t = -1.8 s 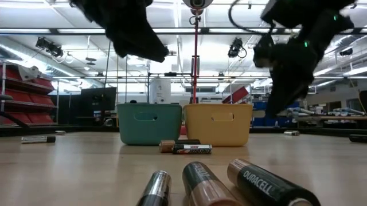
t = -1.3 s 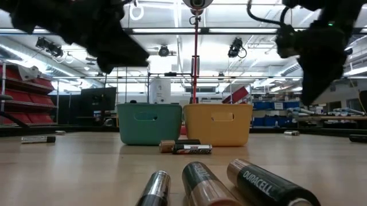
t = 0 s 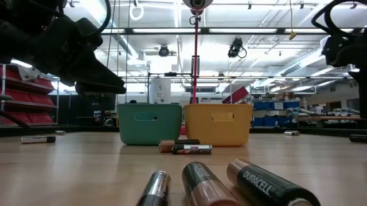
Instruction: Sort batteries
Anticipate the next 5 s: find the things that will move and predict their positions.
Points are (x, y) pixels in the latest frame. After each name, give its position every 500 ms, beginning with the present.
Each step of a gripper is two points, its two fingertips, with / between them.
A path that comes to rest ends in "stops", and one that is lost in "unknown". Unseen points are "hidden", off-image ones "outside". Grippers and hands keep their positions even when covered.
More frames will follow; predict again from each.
black and copper battery: (362, 138) (362, 138) (362, 138) (354, 137) (276, 104) (197, 71) hidden hidden hidden hidden hidden
robot's left gripper: (125, 91)/(123, 84) (125, 91)/(123, 84) (125, 91)/(124, 84) (126, 90)/(125, 83) (135, 67)/(133, 60) (134, 72)/(132, 65) (133, 74)/(131, 67) (131, 79)/(130, 73) (127, 89)/(126, 84) (125, 93)/(125, 87) (128, 87)/(129, 83)
robot's right gripper: outside outside outside outside (272, 89)/(274, 91) (195, 70)/(196, 72) (166, 92)/(169, 95) (174, 85)/(180, 88) (232, 79)/(237, 78) (271, 98)/(275, 96) (292, 121)/(298, 118)

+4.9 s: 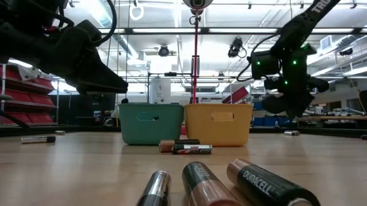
black and copper battery: (294, 133) (294, 133) (296, 133) (294, 133) (298, 134) (300, 134) (302, 134) (296, 131) (248, 91) (194, 42) (166, 31)
robot's left gripper: (127, 90)/(128, 85) (129, 86)/(129, 81) (128, 88)/(128, 84) (127, 90)/(127, 86) (127, 90)/(127, 86) (127, 90)/(128, 85) (127, 90)/(128, 85) (127, 89)/(129, 85) (133, 69)/(136, 62) (138, 52)/(140, 43) (151, 52)/(151, 43)
robot's right gripper: (292, 120)/(297, 117) (286, 126)/(291, 124) (289, 133)/(294, 131) (288, 138)/(294, 137) (288, 135)/(294, 134) (288, 128)/(295, 127) (294, 138)/(300, 136) (294, 136)/(296, 135) (230, 90)/(232, 91) (194, 35)/(195, 38) (149, 22)/(150, 24)

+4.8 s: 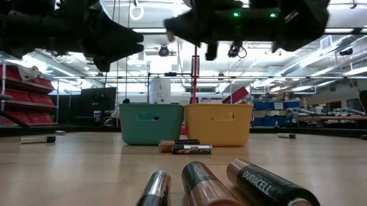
black and copper battery: (169, 31) (160, 32) (151, 33) (148, 44) (148, 60) (147, 77) hidden hidden hidden hidden hidden
robot's left gripper: (144, 48)/(144, 39) (155, 50)/(156, 41) (155, 44)/(155, 41) (154, 53)/(154, 51) (149, 85)/(149, 82) (149, 94)/(150, 88) (153, 83)/(154, 77) (154, 83)/(154, 77) (151, 74)/(149, 69) (152, 68)/(150, 61) (152, 67)/(150, 61)
robot's right gripper: (164, 24)/(165, 26) (144, 28)/(146, 31) (144, 28)/(145, 30) (150, 27)/(155, 32) (175, 57)/(190, 61) (203, 38)/(218, 38) (246, 36)/(256, 37) (245, 56)/(241, 66) (275, 93)/(271, 99) outside outside

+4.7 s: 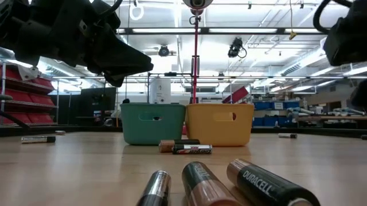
robot's left gripper: (153, 67)/(150, 60) (152, 68)/(150, 62) (150, 75)/(148, 70) (146, 81)/(143, 76) (143, 82)/(140, 77) (145, 77)/(142, 72) (146, 76)/(143, 71) (145, 80)/(142, 75) (145, 80)/(142, 75) (145, 80)/(142, 76) (142, 87)/(139, 84)

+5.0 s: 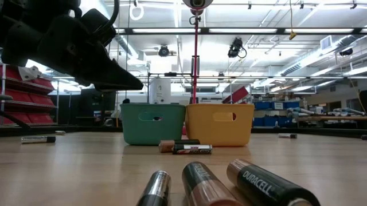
black and copper battery: hidden hidden hidden hidden (199, 14) (175, 21) (166, 25) (161, 39) (156, 72) hidden hidden
robot's left gripper: (142, 87)/(139, 84) (142, 88)/(140, 85) (142, 88)/(140, 84) (151, 51)/(147, 45) (154, 38)/(147, 26) (166, 20)/(162, 5) (169, 27)/(166, 15) (168, 28)/(167, 25) (159, 82)/(161, 79) (156, 91)/(159, 86) (158, 87)/(161, 81)
robot's right gripper: outside outside outside outside (214, 31)/(215, 32) (172, 29)/(174, 31) (158, 30)/(160, 32) (161, 38)/(164, 42) (188, 75)/(200, 79) (242, 83)/(251, 80) (293, 112)/(297, 106)

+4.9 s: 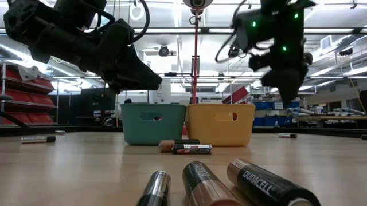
thin silver and black battery: (288, 136) (291, 136) (295, 136) (293, 136) (278, 133) (264, 123) (242, 102) hidden hidden hidden hidden
robot's left gripper: (158, 87)/(161, 81) (159, 86)/(162, 81) (159, 86)/(161, 81) (160, 85)/(162, 79) (161, 82)/(164, 77) (161, 81)/(164, 75) (162, 77)/(166, 71) (162, 79)/(165, 72) (161, 82)/(164, 76) stops
robot's right gripper: (289, 107)/(294, 100) (280, 130)/(284, 126) (289, 141)/(291, 139) (290, 141)/(290, 140) (267, 133)/(267, 133) (257, 123)/(258, 123) (233, 103)/(234, 103) (215, 90)/(218, 92) (253, 108)/(257, 107) (328, 111)/(327, 108) outside

